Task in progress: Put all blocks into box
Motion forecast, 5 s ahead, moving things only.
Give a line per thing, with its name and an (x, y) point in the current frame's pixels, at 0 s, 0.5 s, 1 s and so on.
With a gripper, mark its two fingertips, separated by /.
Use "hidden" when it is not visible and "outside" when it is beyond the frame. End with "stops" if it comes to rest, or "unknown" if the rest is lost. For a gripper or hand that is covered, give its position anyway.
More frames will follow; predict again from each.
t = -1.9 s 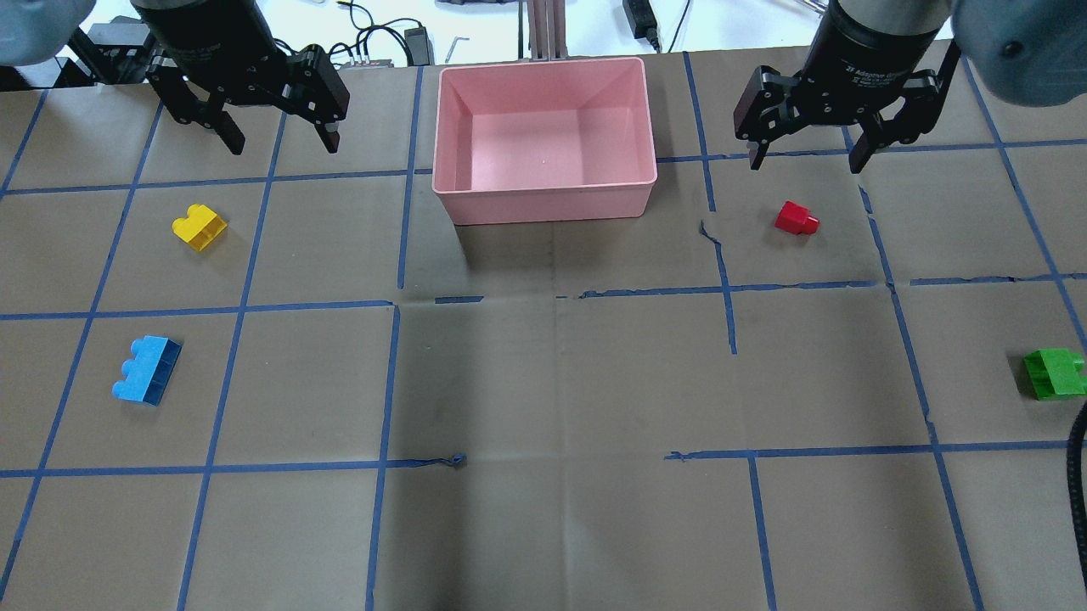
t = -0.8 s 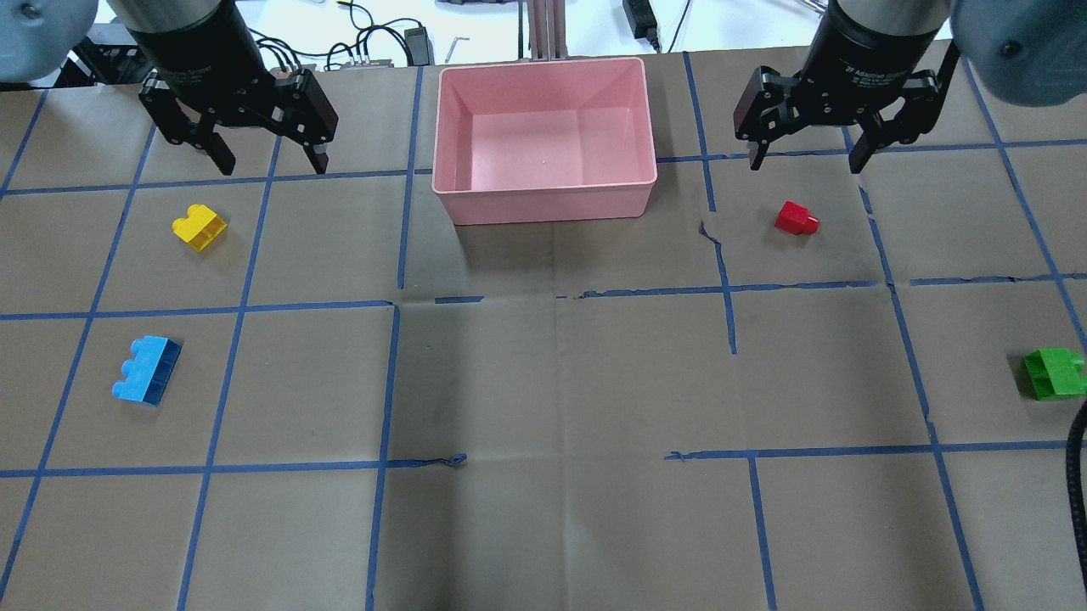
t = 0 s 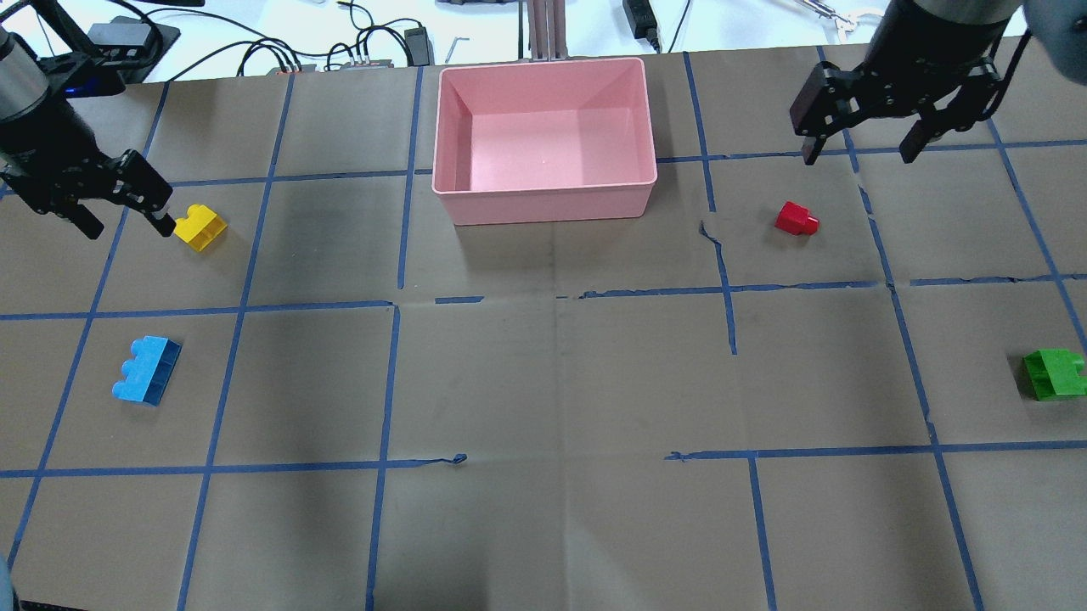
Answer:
blue block: (146, 370) (146, 370) (146, 370) (146, 370) (146, 371) (136, 349) (200, 277) (315, 185) (434, 117) (510, 133) (511, 162)
robot's left gripper: (104, 234)/(172, 231) (90, 287)/(145, 291) (125, 324)/(172, 333) (127, 348)/(173, 359) (130, 358)/(170, 368) (124, 345)/(157, 352) (147, 246)/(181, 253) (270, 139)/(308, 144) (424, 107)/(465, 106) (486, 116)/(526, 115) (393, 94)/(455, 90)
robot's right gripper: (804, 158)/(894, 157) (988, 156)/(1076, 152) outside outside outside (1083, 341)/outside (1049, 348)/outside (1019, 357)/(1082, 357) (1022, 367)/(1085, 366) (1027, 372)/outside (1041, 382)/(1084, 381)

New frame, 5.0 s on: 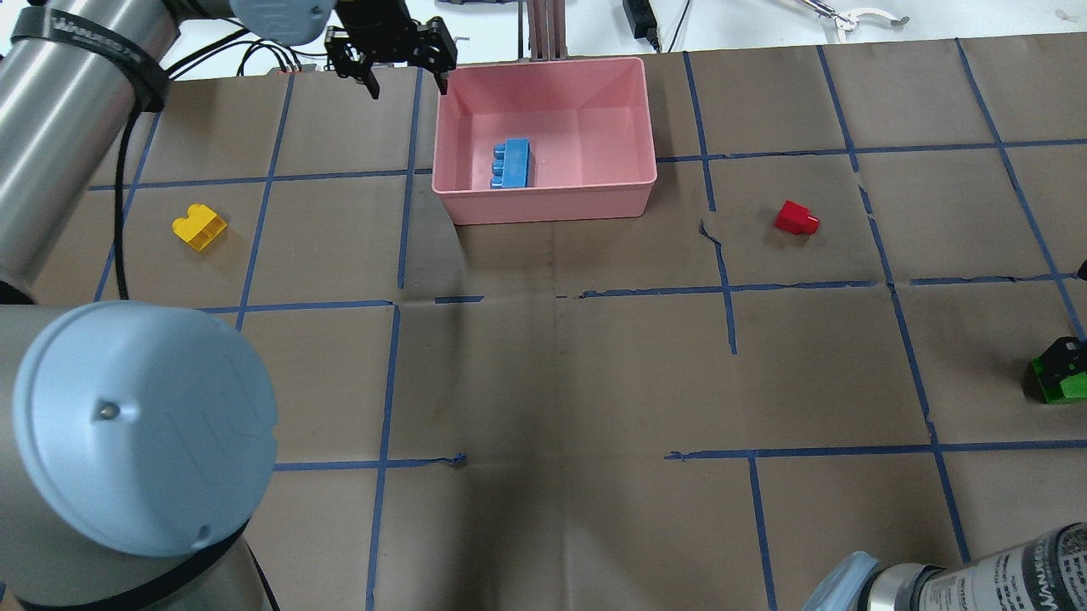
yellow block: (200, 227) (200, 227) (200, 227) (200, 227) (200, 227) (195, 222) (186, 214) (262, 159) (390, 122) (489, 135) (513, 151)
green block: (1062, 377) (1083, 343) (1047, 216) (888, 115) (709, 101) (627, 123) (603, 165) stops
robot's left gripper: (378, 95)/(440, 92) (232, 140)/(284, 150) (167, 179)/(209, 197) (166, 193)/(203, 216) (184, 210)/(218, 233) (194, 220)/(218, 236) (183, 208)/(207, 223) (229, 156)/(261, 167) (380, 112)/(418, 113) (490, 120)/(529, 120) (466, 115)/(527, 115)
robot's right gripper: (1042, 382)/(1085, 381) (1062, 350)/outside (1046, 222)/outside (859, 117)/(908, 116) (664, 84)/(708, 87) (591, 134)/(630, 138) (581, 117)/(640, 124) (655, 82)/(720, 87) (757, 118)/(822, 119) (790, 178)/(843, 162) (784, 212)/(822, 184)

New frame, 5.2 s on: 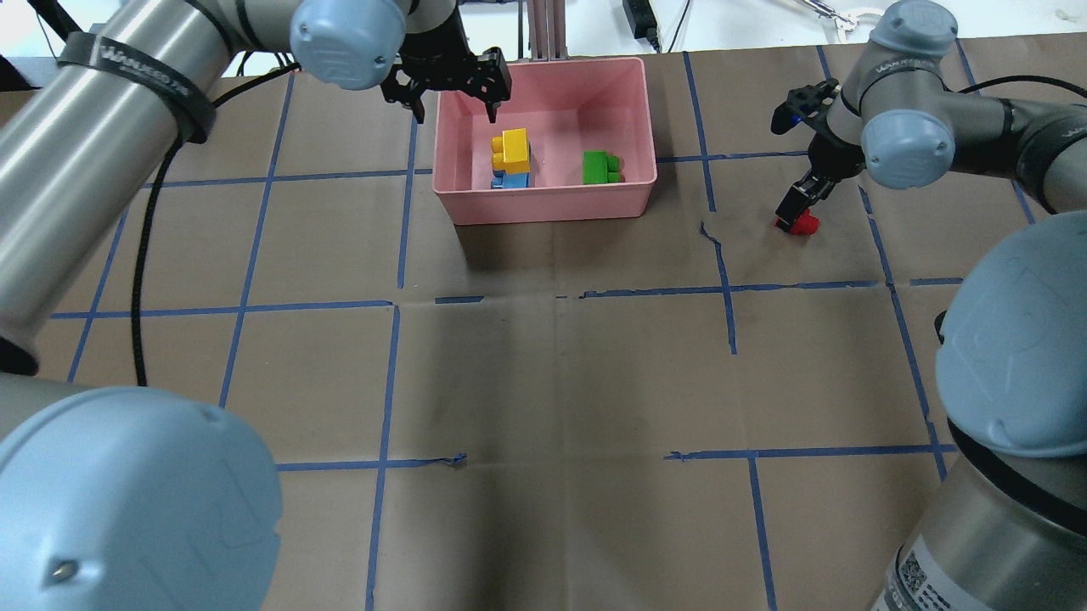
red block: (797, 219) (797, 219) (810, 189) (733, 153) (655, 116) (589, 106) (565, 146) stops
robot's left gripper: (423, 119)/(488, 118) (318, 155)/(392, 151) (279, 174)/(360, 169) (266, 176)/(350, 169) stops
robot's right gripper: (780, 227)/(815, 198) (785, 234)/(811, 213) (803, 206)/(818, 195) (787, 125)/(809, 118) (660, 94)/(684, 93) (571, 112)/(592, 114) (545, 124)/(578, 129) (570, 90)/(631, 97) (711, 92)/(780, 90) (761, 143)/(844, 139) (762, 163)/(854, 159)

